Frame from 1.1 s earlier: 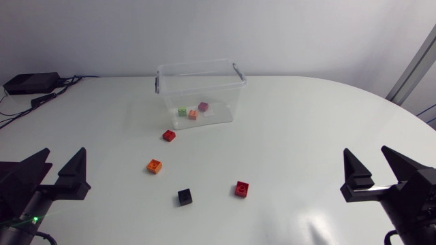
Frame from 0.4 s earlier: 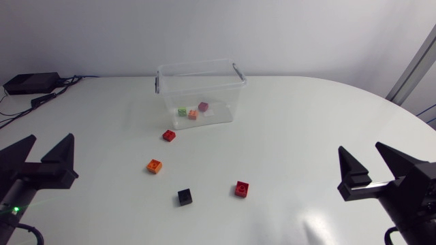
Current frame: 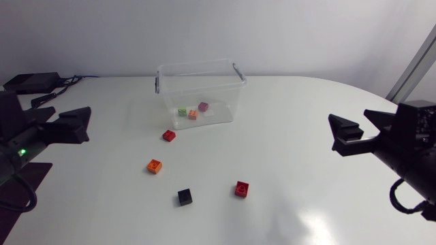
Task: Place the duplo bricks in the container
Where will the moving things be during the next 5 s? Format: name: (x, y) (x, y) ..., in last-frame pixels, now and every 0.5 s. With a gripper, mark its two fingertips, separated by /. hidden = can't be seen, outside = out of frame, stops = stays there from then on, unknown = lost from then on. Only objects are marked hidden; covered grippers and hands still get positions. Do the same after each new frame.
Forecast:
orange duplo brick: (155, 166) (155, 166) (155, 166) (155, 167) (153, 153) (154, 113) (166, 76) (189, 71) (213, 99) (223, 105) (223, 105)
red duplo brick: (242, 189) (242, 189) (242, 189) (242, 189) (242, 189) (241, 189) (239, 184) (236, 157) (232, 118) (222, 75) (216, 63)
robot's left gripper: (59, 112)/(96, 113) (111, 147)/(138, 158) (139, 158)/(160, 169) (150, 167)/(164, 174) (149, 165)/(156, 169) (150, 113)/(158, 116) (163, 76)/(171, 78) (185, 60)/(194, 61) (160, 50)/(185, 52) (134, 104)/(159, 112) (144, 129)/(165, 137)
robot's right gripper: (324, 119)/(360, 115) (296, 145)/(324, 138) (282, 165)/(301, 147) (265, 176)/(280, 154) (251, 197)/(259, 173) (239, 204)/(245, 183) (241, 196)/(243, 188) (236, 169)/(239, 161) (230, 120)/(235, 113) (218, 83)/(225, 78) (212, 70)/(219, 67)

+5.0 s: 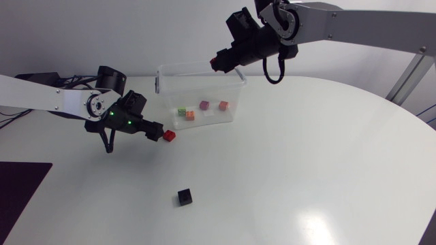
red duplo brick: (216, 63) (209, 62) (198, 107) (197, 105) hidden hidden hidden hidden (197, 105) stops
red duplo brick: (169, 135) (169, 135) (169, 135) (168, 131) (161, 108) (154, 86) (165, 84) (176, 82) (187, 80) (186, 89) (184, 98)
black duplo brick: (185, 197) (185, 197) (185, 197) (185, 197) (185, 197) (185, 197) (195, 174) (205, 151) (215, 128) (210, 121) (206, 115)
robot's left gripper: (144, 129)/(165, 137) (157, 134)/(176, 143) (164, 133)/(181, 141) (167, 138)/(173, 142) (158, 123)/(164, 127) (150, 89)/(157, 93) (152, 67)/(159, 71) (172, 52)/(180, 54) (177, 51)/(194, 56) (154, 52)/(180, 58) (132, 68)/(160, 75)
robot's right gripper: (212, 70)/(219, 67) (206, 57)/(215, 54) (197, 74)/(219, 63) (195, 133)/(213, 113) (198, 200)/(199, 170) (189, 216)/(186, 187) (190, 216)/(187, 197) (193, 187)/(192, 177) (214, 139)/(215, 131) (206, 67)/(211, 61) (205, 53)/(212, 49)

